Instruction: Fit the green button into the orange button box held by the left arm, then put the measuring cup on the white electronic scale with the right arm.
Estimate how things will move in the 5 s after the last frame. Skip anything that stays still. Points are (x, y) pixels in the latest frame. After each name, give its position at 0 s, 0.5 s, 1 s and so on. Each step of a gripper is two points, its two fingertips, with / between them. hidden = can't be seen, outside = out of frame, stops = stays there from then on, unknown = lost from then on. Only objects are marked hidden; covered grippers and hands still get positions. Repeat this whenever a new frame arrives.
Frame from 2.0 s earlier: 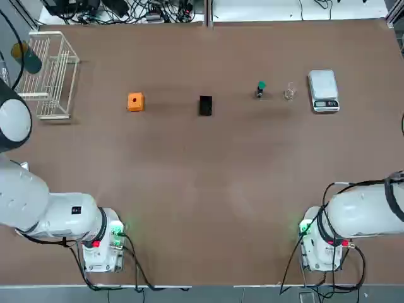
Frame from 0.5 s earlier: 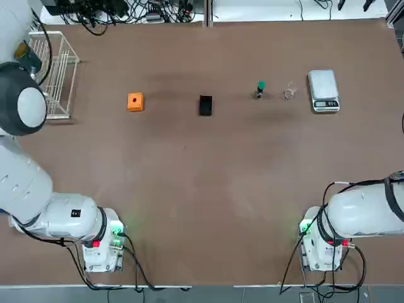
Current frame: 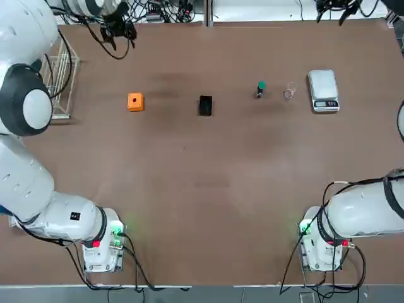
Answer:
orange button box: (136, 102) (136, 102) (136, 102) (136, 102) (136, 102) (136, 102) (136, 102) (136, 102) (136, 102) (136, 102) (133, 83)
green push button: (261, 89) (261, 89) (261, 89) (261, 89) (261, 89) (261, 89) (261, 89) (261, 89) (259, 86) (258, 84) (234, 82)
left gripper: (116, 51)/(134, 48) (126, 74)/(143, 72) (123, 87)/(140, 86) (125, 94)/(141, 93) (125, 97)/(142, 95) (126, 98)/(142, 97) (126, 99)/(143, 97) (127, 101)/(143, 99) (127, 102)/(144, 101) (127, 104)/(144, 102) (124, 85)/(141, 83)
right gripper: (318, 22)/(340, 25) (288, 44)/(307, 45) (269, 61)/(287, 62) (260, 72)/(277, 74) (257, 79)/(273, 80) (254, 84)/(270, 85) (255, 87)/(268, 88) (257, 88)/(266, 88) (256, 85)/(264, 85) (254, 81)/(263, 82) (231, 79)/(239, 80)

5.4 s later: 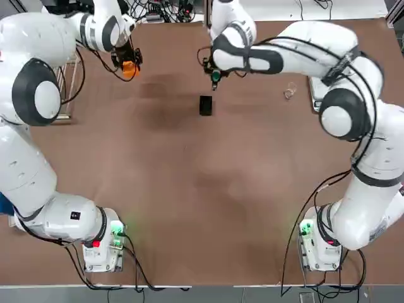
orange button box: (130, 68) (133, 60) (136, 54) (142, 52) (149, 50) (150, 54) (151, 53) (162, 54) (186, 68) (199, 79) (202, 87)
green push button: (215, 80) (206, 96) (205, 100) stops
left gripper: (121, 70)/(139, 68) (124, 62)/(142, 59) (128, 57)/(145, 54) (133, 54)/(151, 51) (140, 53)/(158, 50) (141, 56)/(160, 55) (143, 55)/(160, 54) (153, 55)/(171, 54) (178, 69)/(195, 69) (191, 79)/(208, 79) (194, 87)/(211, 87)
right gripper: (211, 78)/(220, 79) (203, 93)/(211, 94) (201, 97)/(210, 98) (201, 99)/(209, 100) (200, 100)/(209, 101) (198, 99)/(211, 101) (201, 85)/(217, 86) (226, 52)/(246, 55) (273, 28)/(296, 30) (319, 14)/(344, 15) (342, 13)/(368, 13)

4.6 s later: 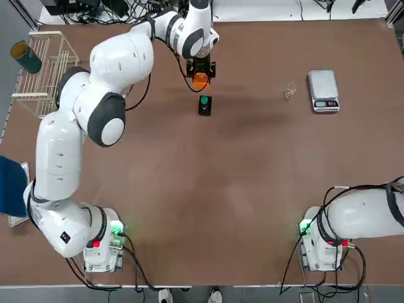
orange button box: (201, 80) (203, 88) (205, 94) (204, 95) (205, 97) (205, 96) (204, 97) stops
left gripper: (192, 81)/(210, 81) (194, 89)/(211, 89) (196, 95)/(213, 95) (195, 96)/(212, 96) (196, 97)/(213, 97) (196, 97)/(213, 97) (196, 98)/(213, 98) stops
right gripper: (328, 12)/(353, 13) (346, 13)/(372, 13) (340, 13)/(365, 14) (326, 22)/(350, 23) (300, 40)/(320, 42) (288, 59)/(306, 62) (282, 75)/(297, 78) (282, 83)/(295, 85) (280, 88)/(291, 90) stops

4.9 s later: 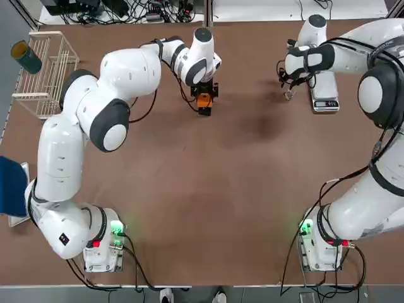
clear measuring cup: (290, 91) (290, 91) (290, 91) (290, 91) (291, 91) (291, 91) (292, 90) (291, 90) (291, 87) (297, 80) (316, 74)
right gripper: (282, 88)/(290, 90) (283, 88)/(290, 90) (283, 89)/(290, 90) (284, 90)/(290, 90) (285, 89)/(291, 90) (286, 89)/(291, 90) (287, 89)/(292, 90) (286, 89)/(291, 90) (286, 86)/(292, 87) (292, 79)/(298, 80) (311, 73)/(317, 75)

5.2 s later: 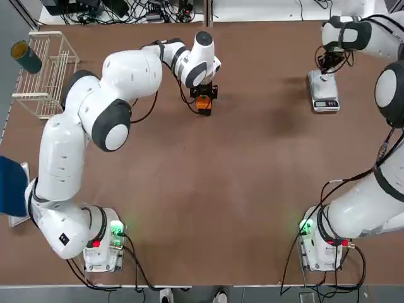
left gripper: (195, 103)/(212, 103) (195, 103)/(212, 103) (194, 102)/(213, 102) (194, 102)/(213, 102) (195, 99)/(213, 99) (195, 96)/(214, 96) (196, 94)/(214, 94) (196, 91)/(214, 91) (201, 92)/(210, 92) (204, 94)/(207, 94) (203, 99)/(206, 99)
right gripper: (321, 72)/(326, 73) (323, 75)/(328, 76) (323, 76)/(328, 78) (323, 78)/(328, 79) (320, 77)/(329, 78) (320, 75)/(330, 76) (319, 73)/(330, 74) (319, 71)/(330, 71) (322, 52)/(338, 51) (326, 33)/(347, 31) (336, 13)/(359, 12)

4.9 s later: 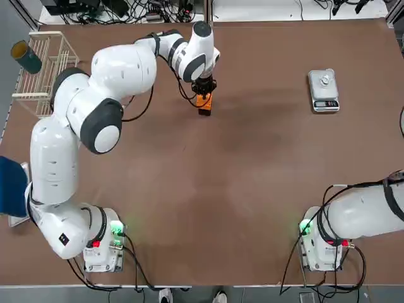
right gripper: (334, 15)/(357, 13) (342, 6)/(367, 6) (342, 4)/(367, 3) (342, 2)/(368, 1) (343, 2)/(369, 2) stops

